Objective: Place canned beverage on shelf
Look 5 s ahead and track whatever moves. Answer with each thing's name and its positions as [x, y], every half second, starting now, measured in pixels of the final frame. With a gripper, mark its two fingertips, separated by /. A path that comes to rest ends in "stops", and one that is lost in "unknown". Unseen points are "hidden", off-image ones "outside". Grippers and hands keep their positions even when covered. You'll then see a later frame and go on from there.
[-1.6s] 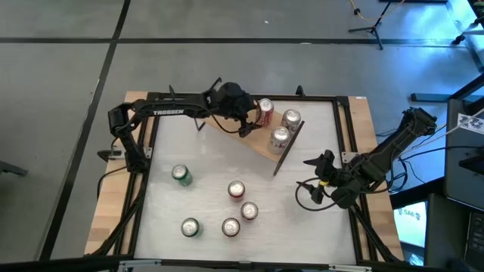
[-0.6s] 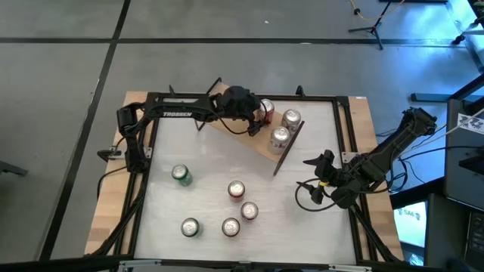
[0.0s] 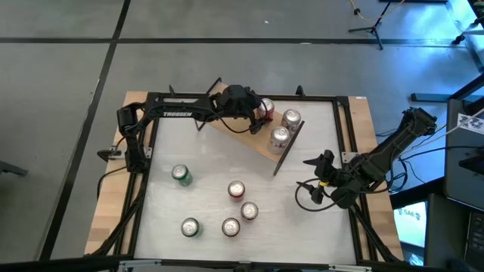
robot's left gripper: [267, 102]/[272, 119] [265, 99]/[271, 116] [255, 104]/[260, 122] [243, 124]/[247, 145] [246, 153]/[249, 174] [252, 183]/[252, 206] [251, 197]/[250, 219] [250, 197]/[249, 220] [251, 191]/[251, 214] [237, 176]/[245, 196] [233, 179]/[243, 197]

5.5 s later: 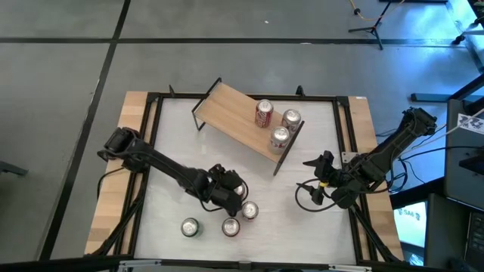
red soda can: [237, 191] [237, 191] [237, 190] [242, 183] [244, 180] [243, 182] [241, 181] stops
robot's left gripper: [233, 179]/[242, 197] [233, 180]/[240, 195] [234, 184]/[237, 198] [241, 172]/[240, 187] [252, 171]/[245, 185] [244, 176]/[233, 187] [243, 181]/[232, 191] [244, 177]/[233, 188] stops

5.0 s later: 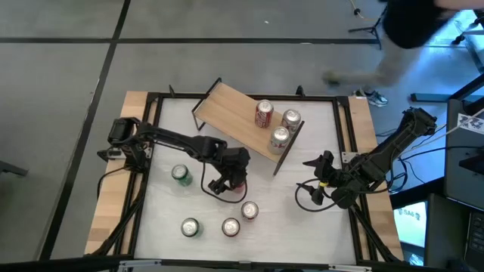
red soda can: [238, 181] [238, 181] [238, 181] [238, 181] [238, 181] [238, 181] [238, 181] [239, 181] [240, 181] [242, 180] [245, 166]
robot's left gripper: [245, 174]/[233, 189] [248, 168]/[239, 186] [245, 160]/[240, 179] [232, 145]/[230, 166] [234, 154]/[234, 173] [233, 160]/[233, 181] [239, 167]/[240, 186] [241, 171]/[241, 190] [243, 173]/[243, 190] [245, 175]/[245, 189] [250, 159]/[251, 173]

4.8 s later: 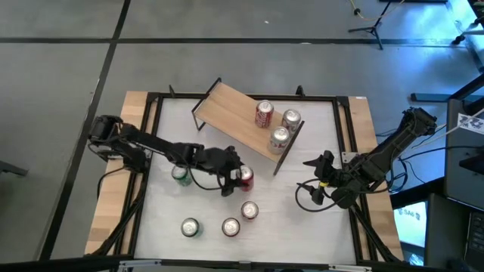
red soda can: [245, 178] [246, 148] [247, 119] [245, 105] [245, 99] stops
robot's left gripper: [249, 168]/[249, 182] [250, 138]/[252, 153] [248, 106]/[252, 120] [242, 90]/[247, 102] [245, 89]/[250, 100] [246, 90]/[251, 101] [245, 88]/[251, 101] [245, 88]/[251, 101] [240, 85]/[249, 96] [243, 89]/[251, 100] [244, 90]/[252, 101]

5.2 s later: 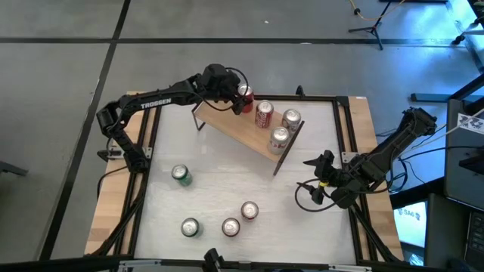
robot's left gripper: [244, 90]/[252, 101] [244, 90]/[252, 100] [245, 91]/[252, 102] [245, 90]/[253, 102] [245, 89]/[253, 103] [245, 85]/[252, 100] [249, 99]/[252, 117] [249, 119]/[251, 141] [244, 141]/[244, 166] [239, 148]/[241, 173] [238, 144]/[242, 170]
robot's right gripper: [297, 182]/[303, 163] [297, 182]/[303, 163] [297, 182]/[303, 163] [297, 182]/[303, 164] [297, 183]/[303, 164] [297, 183]/[303, 164] [297, 183]/[303, 164] [294, 186]/[299, 167] [292, 204]/[289, 180] [284, 210]/[276, 186] [274, 215]/[261, 195]

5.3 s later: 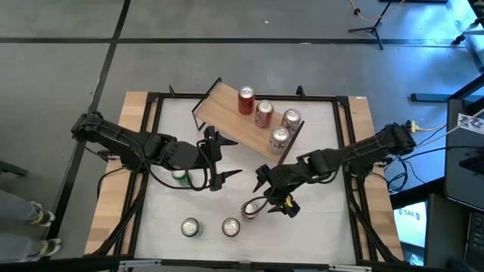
dark red soda can: [250, 212] [250, 212] [250, 212] [250, 212] [250, 212] [250, 212] [249, 212] [247, 204] [243, 198] [236, 188] [231, 178]
robot's left gripper: [238, 144]/[242, 169] [239, 144]/[243, 169] [239, 144]/[243, 169] [239, 144]/[243, 169] [239, 144]/[243, 169] [239, 144]/[243, 169] [239, 144]/[243, 169] [227, 135]/[230, 161] [204, 121]/[209, 147] [190, 122]/[196, 145] [195, 134]/[201, 157]
robot's right gripper: [268, 212]/[254, 193] [261, 219]/[246, 202] [256, 221]/[241, 205] [255, 221]/[240, 206] [256, 222]/[242, 206] [254, 220]/[242, 206] [252, 219]/[242, 205] [250, 213]/[243, 199] [245, 206]/[241, 191] [234, 196]/[234, 180] [227, 181]/[234, 166]

